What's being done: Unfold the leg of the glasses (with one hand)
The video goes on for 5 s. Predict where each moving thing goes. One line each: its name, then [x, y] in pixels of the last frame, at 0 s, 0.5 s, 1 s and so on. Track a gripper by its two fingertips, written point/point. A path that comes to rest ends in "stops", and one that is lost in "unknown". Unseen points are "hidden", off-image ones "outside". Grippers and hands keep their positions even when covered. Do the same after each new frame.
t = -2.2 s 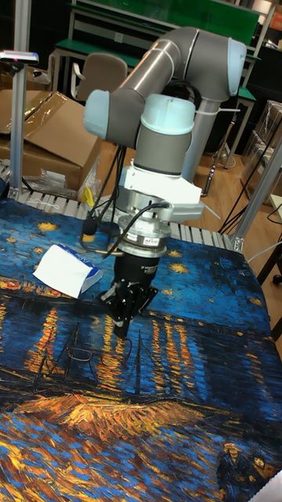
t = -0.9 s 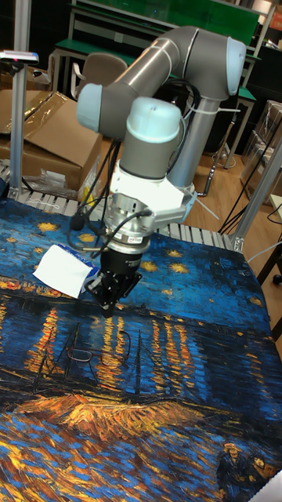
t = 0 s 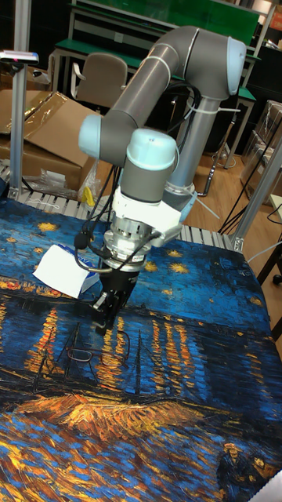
black two-finger gripper: [100, 333]/[106, 327] [100, 340]/[107, 332] [101, 346]/[109, 336] [104, 351]/[112, 341] [101, 352]/[109, 343] [100, 350]/[108, 341] [99, 348]/[107, 340] [99, 348]/[107, 339] [99, 348]/[108, 339] stops

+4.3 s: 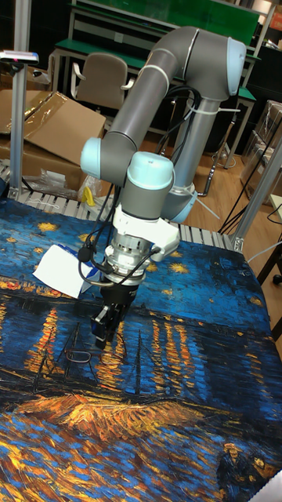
black two-finger gripper: [100, 348]/[108, 339] [100, 349]/[109, 340] [101, 349]/[109, 341] [101, 350]/[110, 342] [101, 349]/[109, 340] [101, 348]/[108, 340] [101, 350]/[109, 342] [101, 353]/[110, 345] [100, 353]/[109, 344] [100, 353]/[108, 345] [100, 355]/[109, 347]

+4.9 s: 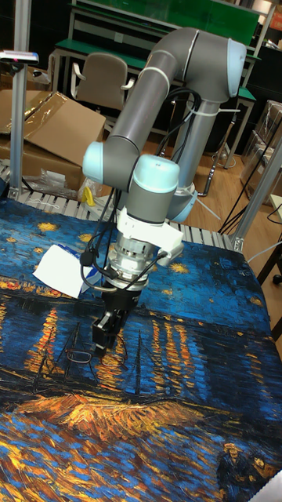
red-framed glasses: [98, 354] [98, 354] [98, 353] [99, 352] [100, 350] stops
black two-finger gripper: [100, 355]/[108, 347] [101, 356]/[109, 348] [102, 356]/[110, 349] [104, 355]/[109, 350] [104, 351]/[107, 349] [102, 348]/[105, 345] [101, 351]/[108, 347] [101, 354]/[109, 347] [99, 354]/[108, 346] [99, 354]/[107, 346] [101, 353]/[107, 348]

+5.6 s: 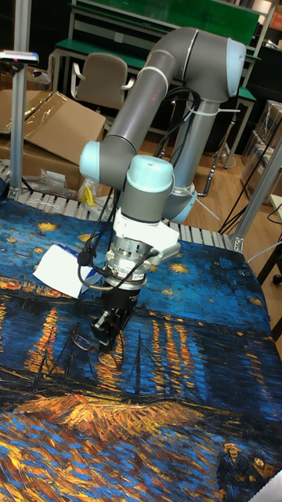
red-framed glasses: [100, 348] [98, 347] [96, 346] [94, 344] [93, 337] [91, 331] [90, 326] [91, 321] [92, 316] [96, 317] [104, 325]
black two-finger gripper: [104, 352]/[107, 350] [103, 349]/[106, 347] [102, 346]/[105, 344] [101, 343]/[104, 341] [101, 335]/[104, 333] [100, 328]/[104, 326] [100, 322]/[104, 321] [103, 317]/[106, 316] [105, 311]/[108, 310] [110, 311]/[113, 310] [118, 317]/[122, 316]

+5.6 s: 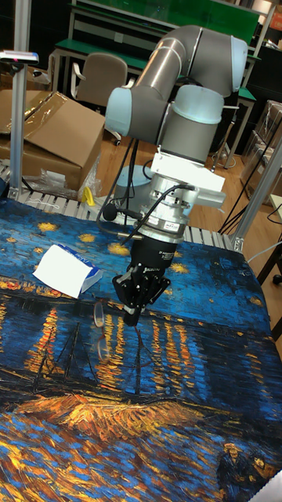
red-framed glasses: [114, 336] [112, 340] [110, 345] [110, 349] [110, 351] [108, 353] [104, 354] [98, 353] [93, 352] [90, 351] [86, 351]
black two-finger gripper: [129, 325]/[133, 324] [127, 329]/[131, 328] [126, 332]/[130, 331] [125, 335]/[129, 334] [124, 337]/[128, 336] [122, 338]/[126, 337] [118, 338]/[123, 337] [111, 337]/[120, 335] [104, 335]/[116, 332] [96, 329]/[107, 327] [88, 324]/[99, 322]

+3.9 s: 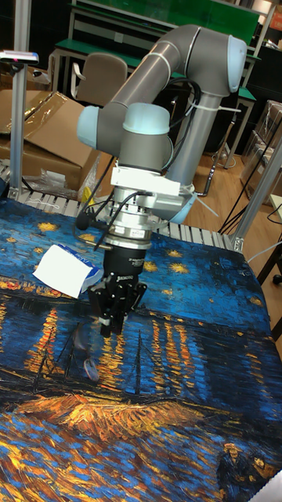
red-framed glasses: [93, 352] [90, 352] [87, 351] [86, 351] [86, 351] [84, 351] [81, 350] [78, 350] [79, 350] [80, 350] [81, 350]
black two-finger gripper: [105, 336]/[117, 333] [97, 331]/[109, 328] [89, 325]/[100, 323] [88, 324]/[97, 322] [90, 324]/[94, 323] [81, 323]/[85, 322] [71, 322]/[75, 322] [60, 322]/[64, 321] [59, 319]/[63, 319] [60, 315]/[64, 314] [60, 310]/[64, 309]

